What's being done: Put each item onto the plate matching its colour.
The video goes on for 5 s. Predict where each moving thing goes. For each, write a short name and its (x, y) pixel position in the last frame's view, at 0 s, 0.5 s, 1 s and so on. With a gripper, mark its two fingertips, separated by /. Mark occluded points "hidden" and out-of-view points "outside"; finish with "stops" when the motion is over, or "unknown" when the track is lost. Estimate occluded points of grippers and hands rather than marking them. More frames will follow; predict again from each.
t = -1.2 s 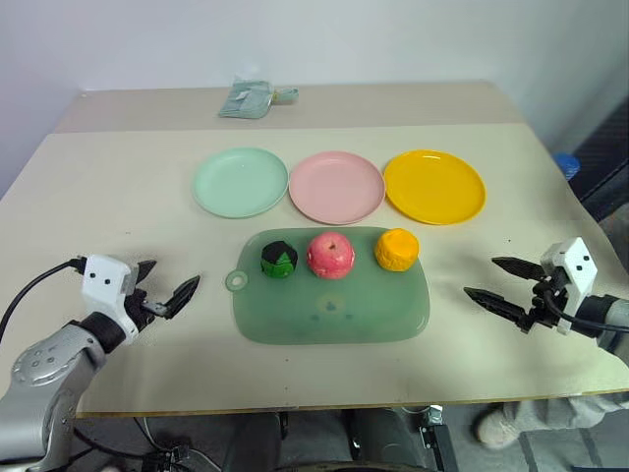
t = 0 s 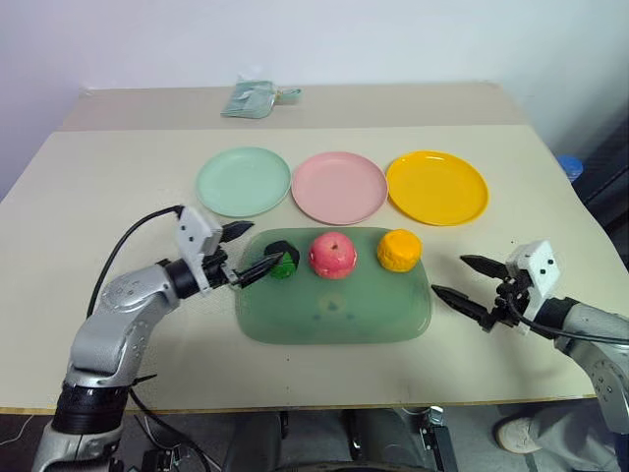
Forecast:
green and black toy vegetable: (279, 259) (278, 257) (243, 215) (215, 191) stops
pink apple: (330, 255) (330, 255) (330, 255) (330, 255) (330, 255) (327, 229) (329, 198) (334, 191) stops
round yellow toy food: (396, 250) (396, 250) (396, 250) (396, 250) hidden hidden (396, 250) (394, 249) (394, 240) (414, 203) (426, 181)
left gripper: (255, 223)/(285, 252) (278, 238)/(293, 262) (247, 198)/(262, 215) (214, 176)/(243, 193) (224, 220)/(254, 248) (240, 254)/(265, 291) (248, 264)/(274, 301) (259, 264)/(285, 302) (271, 260)/(295, 300) (272, 257)/(298, 296) (273, 255)/(300, 293)
right gripper: (459, 257)/(430, 285) (447, 277)/(422, 311) (437, 265)/(411, 302) (414, 241)/(387, 279) (369, 234)/(342, 269) (346, 212)/(317, 242) (346, 180)/(317, 202) (374, 190)/(349, 213) (416, 223)/(393, 253) (431, 191)/(407, 210) (440, 172)/(415, 185)

